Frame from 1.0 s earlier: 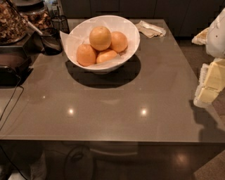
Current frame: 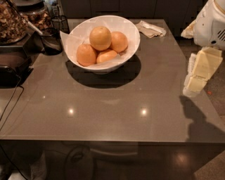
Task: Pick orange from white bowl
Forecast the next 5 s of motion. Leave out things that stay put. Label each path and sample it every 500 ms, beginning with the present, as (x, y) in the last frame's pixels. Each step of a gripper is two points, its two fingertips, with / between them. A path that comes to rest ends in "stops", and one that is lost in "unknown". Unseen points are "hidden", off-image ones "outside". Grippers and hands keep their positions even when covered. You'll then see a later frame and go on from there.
robot gripper: (189, 95)/(193, 56) (167, 81)/(171, 43) (158, 74)/(163, 36) (141, 61)/(146, 26) (125, 49)/(129, 15) (112, 44)/(115, 13) (101, 39)/(104, 11) (99, 38)/(101, 13) (97, 39)/(99, 16) (98, 43)/(100, 20) (98, 46)/(100, 24)

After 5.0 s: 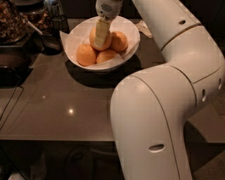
orange: (101, 38) (101, 38) (100, 38) (99, 38) (98, 37) (97, 36) (95, 33) (94, 31) (98, 32) (98, 38) (97, 39)
robot gripper: (98, 46)/(100, 24) (98, 50)/(100, 28) (97, 50)/(99, 30) (96, 49)/(99, 32) (95, 48)/(98, 31) (94, 46)/(97, 29) (92, 45)/(95, 26) (91, 43)/(94, 24) (92, 45)/(97, 24) (93, 52)/(97, 30) (92, 53)/(96, 31)

